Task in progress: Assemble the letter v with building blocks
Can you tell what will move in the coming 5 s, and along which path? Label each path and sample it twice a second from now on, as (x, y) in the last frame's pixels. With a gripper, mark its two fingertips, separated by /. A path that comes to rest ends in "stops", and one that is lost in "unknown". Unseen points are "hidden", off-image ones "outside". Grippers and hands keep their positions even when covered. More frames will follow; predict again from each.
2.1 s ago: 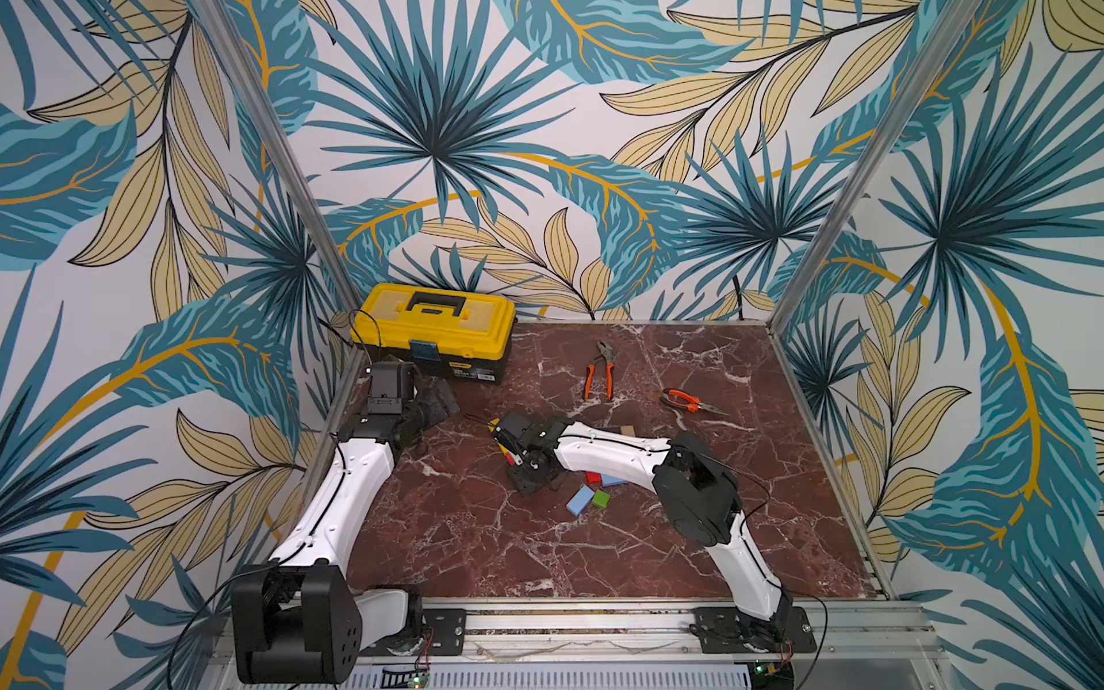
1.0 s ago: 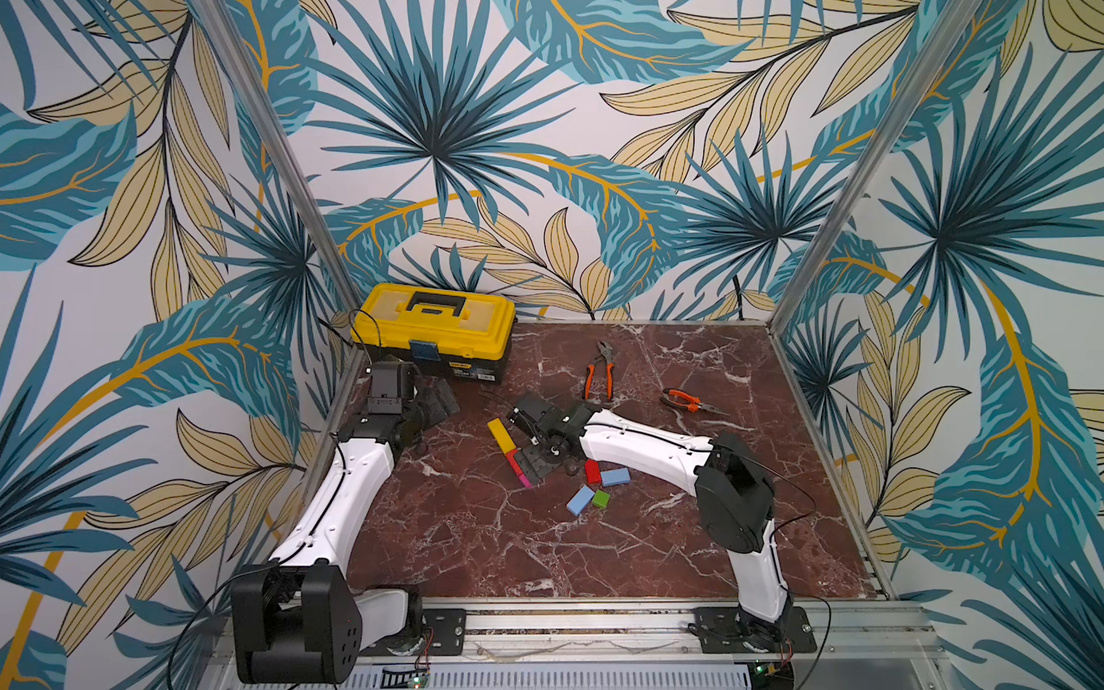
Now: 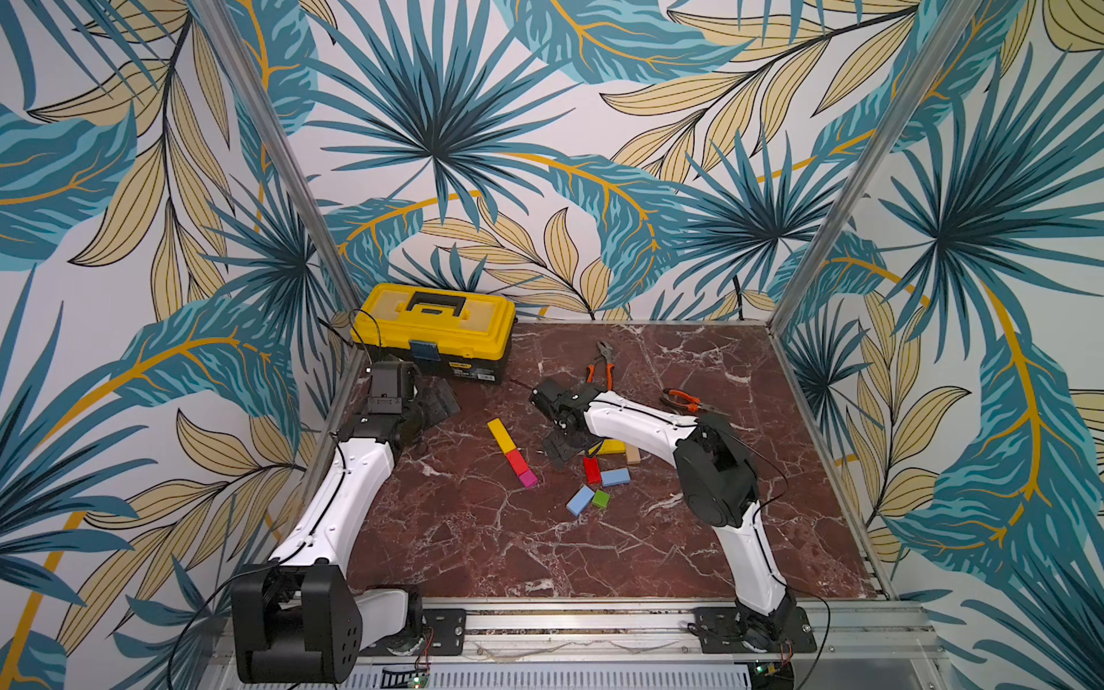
left gripper: (455, 412)/(440, 421) (457, 411)/(441, 419) (514, 431)/(498, 433) (575, 482)/(559, 478) (591, 511)/(575, 504) (593, 515)/(576, 506) (592, 512)/(575, 503) (590, 509)/(573, 500) stops
right gripper: (547, 452)/(557, 466) (558, 438)/(566, 453) (584, 422)/(588, 439) (628, 423)/(630, 440) (637, 432)/(637, 447) stops

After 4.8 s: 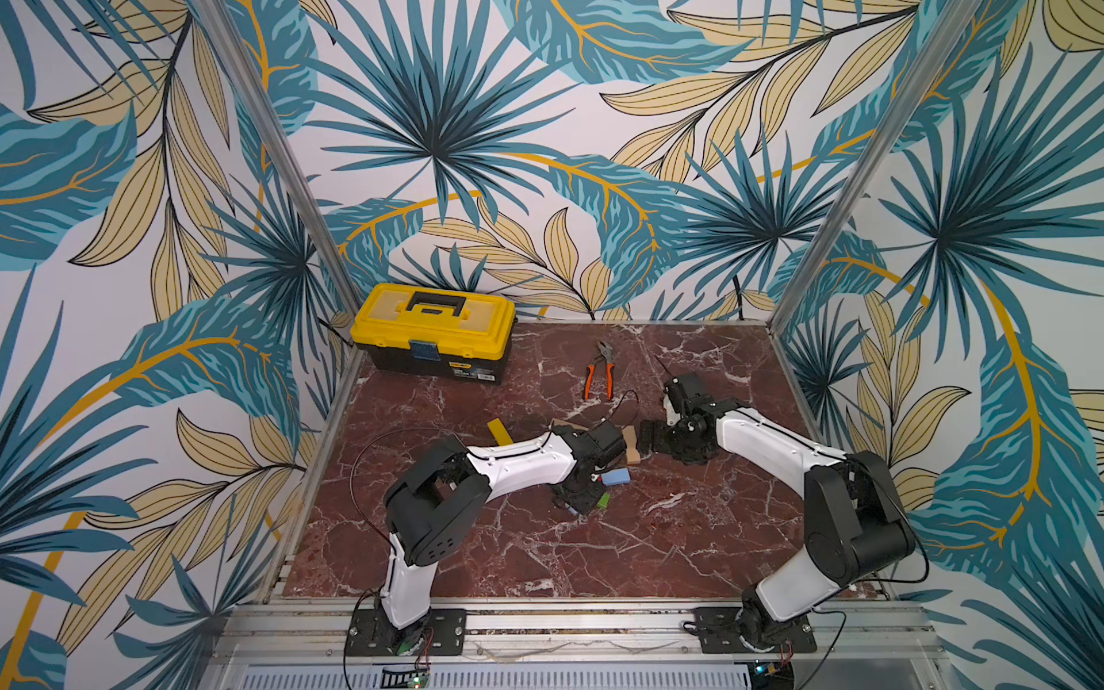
light blue block: (580, 500) (578, 498) (576, 495) (566, 485) (553, 472) (548, 467) stops
left gripper: (588, 504)/(573, 495) (587, 502)/(572, 493) (584, 498)/(569, 490) (574, 488)/(559, 479) (562, 477)/(546, 467) (557, 473)/(541, 462) stops

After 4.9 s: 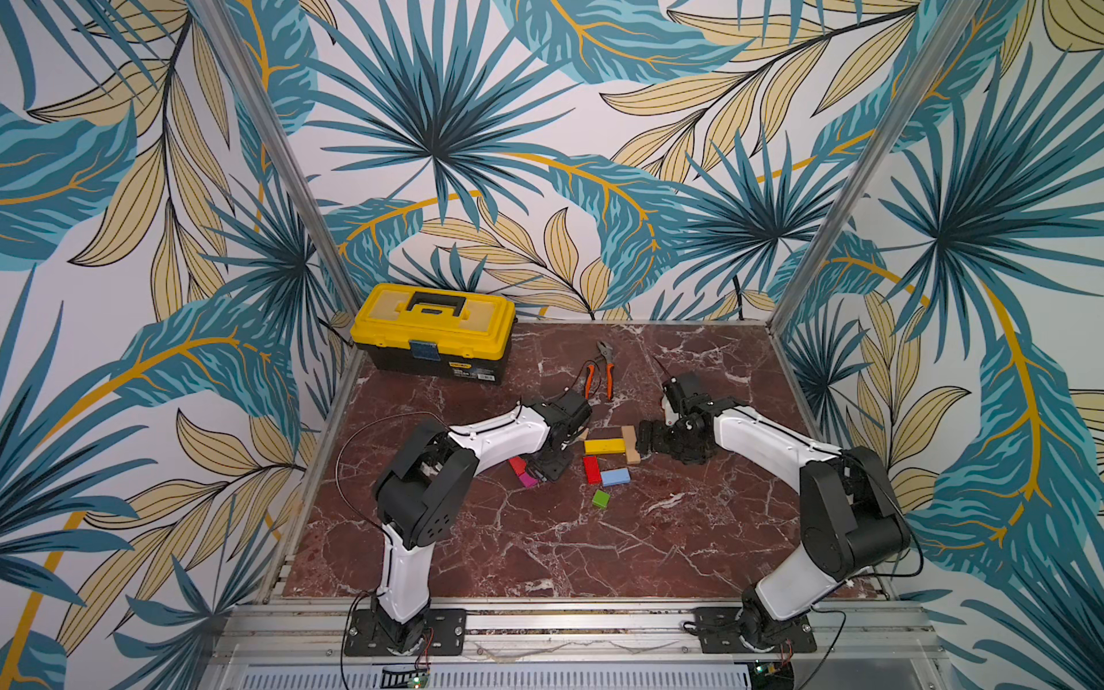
left gripper: (554, 473)/(538, 461) (555, 474)/(536, 459) (554, 471)/(533, 457) (554, 469)/(533, 455) (545, 460)/(524, 448) (522, 441)/(502, 435) (500, 423)/(481, 422) stops
right gripper: (640, 433)/(640, 450) (640, 433)/(640, 450) (640, 433)/(640, 450) (640, 433)/(640, 450) (624, 434)/(625, 450) (584, 437)/(587, 449) (544, 439)/(549, 449) (531, 444)/(537, 452) (525, 448)/(532, 457) stops

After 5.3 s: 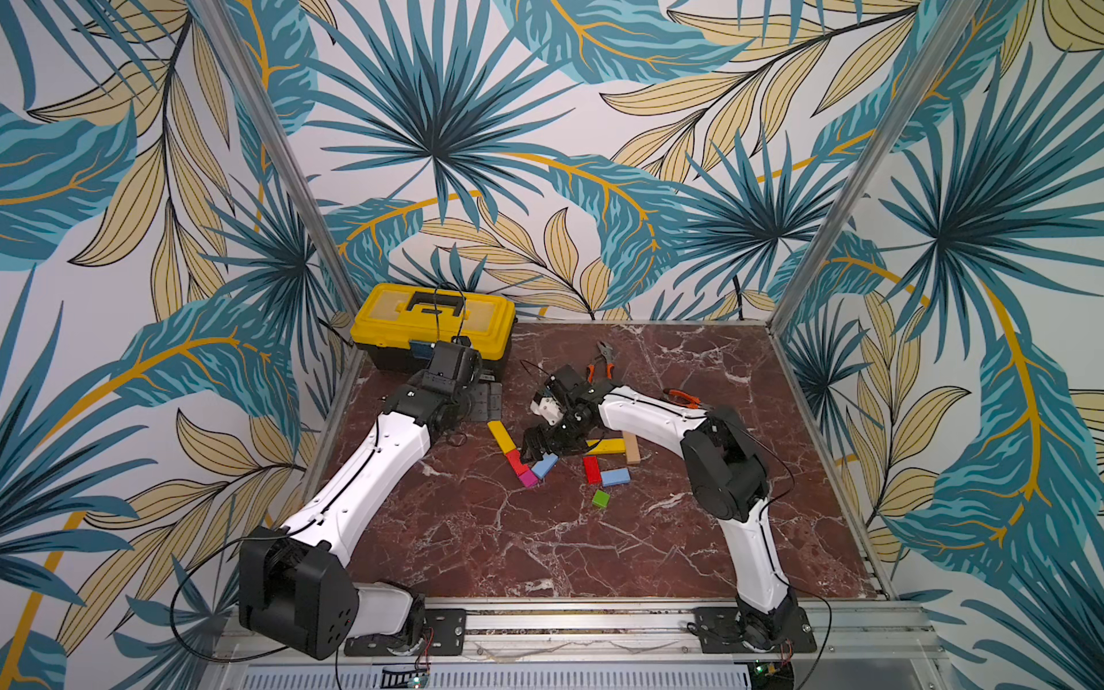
left gripper: (495, 419)/(476, 419) (495, 419)/(476, 419) (495, 419)/(476, 419) (495, 419)/(476, 419) (516, 423)/(498, 423) (570, 433)/(552, 431) (584, 442)/(565, 439) (584, 445)/(565, 442) (588, 442)/(569, 439) (589, 435)/(570, 432) (588, 428)/(569, 426)
right gripper: (521, 454)/(528, 462) (521, 455)/(528, 464) (521, 456)/(528, 465) (524, 457)/(531, 466) (571, 425)/(575, 438) (627, 421)/(627, 434) (637, 426)/(637, 440) stops

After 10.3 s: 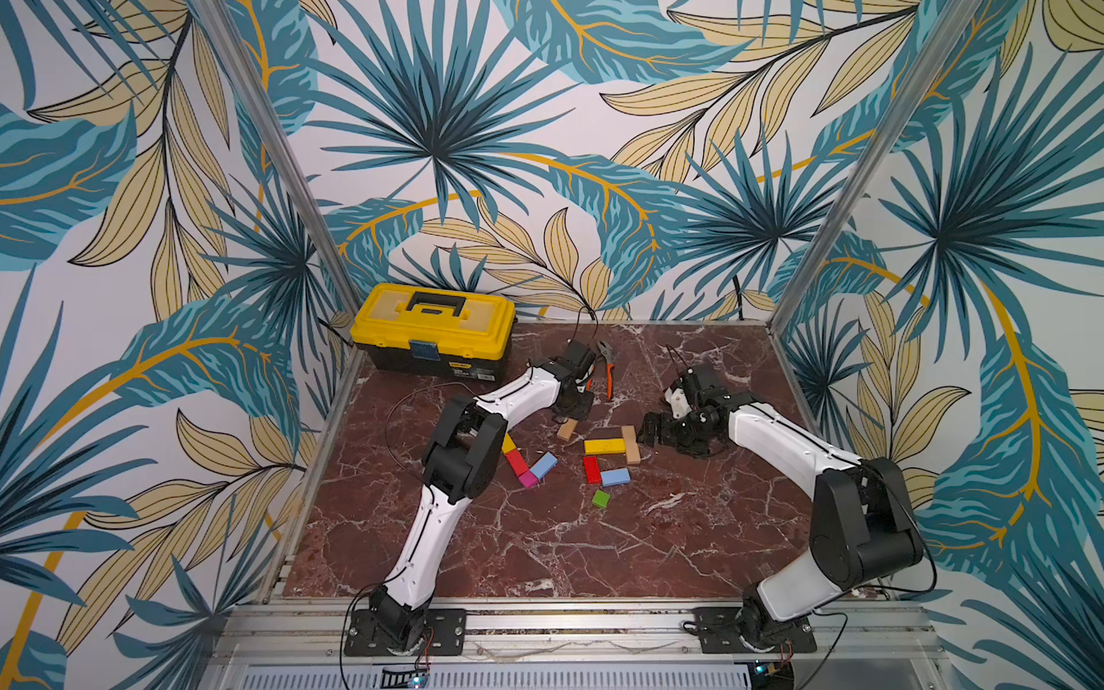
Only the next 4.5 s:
right gripper: (640, 430)/(640, 443) (642, 433)/(642, 447) (643, 435)/(643, 448) (643, 435)/(643, 448) (643, 435)/(643, 448) (643, 435)/(643, 448) (632, 438)/(634, 453) (612, 448)/(616, 463) (574, 474)/(582, 489) (548, 498)/(559, 513)

